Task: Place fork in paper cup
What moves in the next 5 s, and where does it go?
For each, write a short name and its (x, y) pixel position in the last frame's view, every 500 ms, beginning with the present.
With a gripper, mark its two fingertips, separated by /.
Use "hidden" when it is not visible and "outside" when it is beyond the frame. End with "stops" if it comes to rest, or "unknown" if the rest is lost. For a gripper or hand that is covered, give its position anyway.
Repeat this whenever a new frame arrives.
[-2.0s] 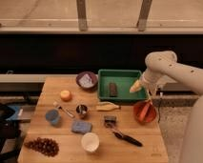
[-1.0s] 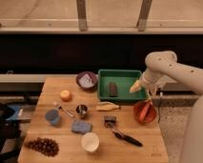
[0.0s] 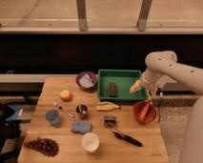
robot's right gripper: (133, 92)/(155, 96) (132, 89)/(153, 91) (115, 84)/(134, 82) (94, 87)/(112, 80) (84, 94)/(100, 85) (83, 94)/(99, 84) (68, 94)/(83, 84) (59, 98)/(73, 86) (59, 101)/(73, 89) (58, 107)/(73, 96) (57, 109)/(72, 98)

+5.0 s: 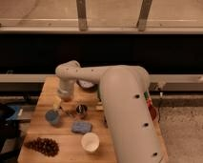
orange-red apple: (66, 95) (64, 95) (61, 92) (61, 93) (62, 93) (61, 92) stops
robot's right gripper: (57, 109)/(72, 98) (52, 107)/(67, 95) (45, 105)/(59, 93) (44, 108)/(58, 96) (48, 111)/(62, 100) (48, 112)/(63, 100) (49, 110)/(63, 97) (50, 109)/(63, 96) (49, 111)/(61, 98) (48, 113)/(60, 100) (53, 108)/(57, 104)

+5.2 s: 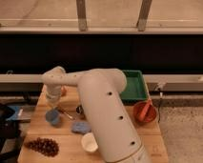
metal fork: (64, 113) (57, 117) (57, 116) (62, 112) (63, 95) (66, 91) (68, 90) (70, 89) (73, 88) (77, 87) (79, 87)
blue plastic cup: (53, 117) (49, 120) stops
robot's right gripper: (54, 108)/(56, 105) (53, 109)/(55, 107) (54, 108)/(56, 106) (57, 103)/(60, 100) (62, 87)/(64, 84) (67, 82)/(69, 80) (69, 81)/(71, 79) (71, 81)/(74, 78) (74, 80)/(76, 78) (77, 79)/(80, 77) (80, 77)/(83, 75)

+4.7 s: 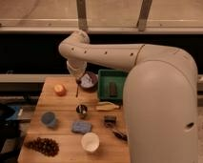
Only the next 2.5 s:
metal fork: (78, 86) (80, 87) (81, 92) (83, 97) (83, 102) (82, 106)
robot's right gripper: (79, 78)/(82, 76) (81, 78)/(84, 76) (83, 84)/(86, 81) (84, 87)/(87, 84) (84, 91)/(87, 89) (84, 97)/(88, 95)

